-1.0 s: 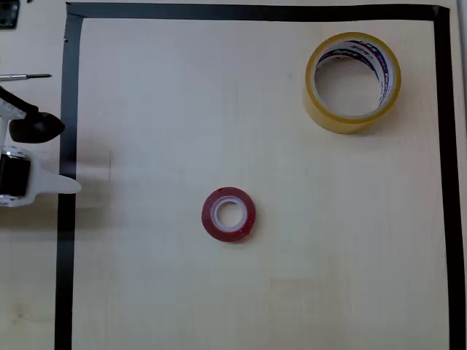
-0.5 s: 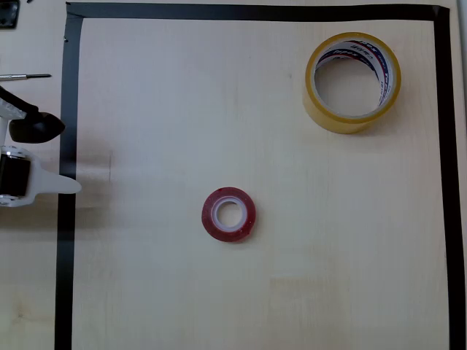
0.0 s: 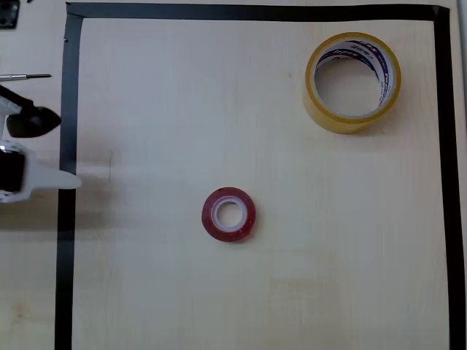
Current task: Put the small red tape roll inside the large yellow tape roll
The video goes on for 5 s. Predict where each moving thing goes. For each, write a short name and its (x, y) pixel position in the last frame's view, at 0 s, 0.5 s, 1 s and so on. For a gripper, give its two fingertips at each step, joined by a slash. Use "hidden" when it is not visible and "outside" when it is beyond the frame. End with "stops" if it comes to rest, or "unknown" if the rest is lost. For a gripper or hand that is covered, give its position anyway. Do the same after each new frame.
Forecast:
small red tape roll: (229, 214) (229, 214) (229, 214) (229, 214) (229, 214) (244, 180) (259, 145) (274, 110) (309, 51) (329, 60) (354, 81)
gripper: (80, 181)/(80, 181) (148, 185)/(148, 185) (163, 205)/(169, 206) (181, 198)/(213, 201) (181, 197)/(217, 198) (193, 208)/(220, 210) (195, 202)/(205, 203) (250, 117)/(259, 114) (294, 66)/(302, 60) (317, 72)/(325, 66) (327, 91)/(341, 82)

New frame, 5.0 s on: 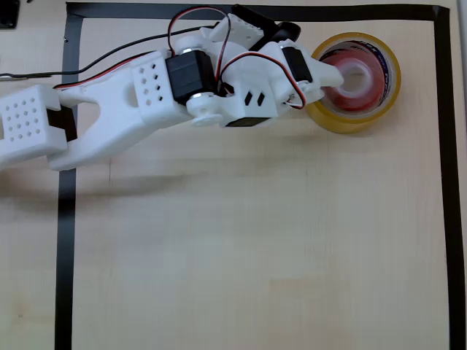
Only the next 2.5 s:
gripper: (327, 91)/(341, 82) (315, 92)/(328, 83) (257, 91)/(257, 91) (215, 90)/(215, 90) (126, 162)/(126, 162) (94, 165)/(94, 165)

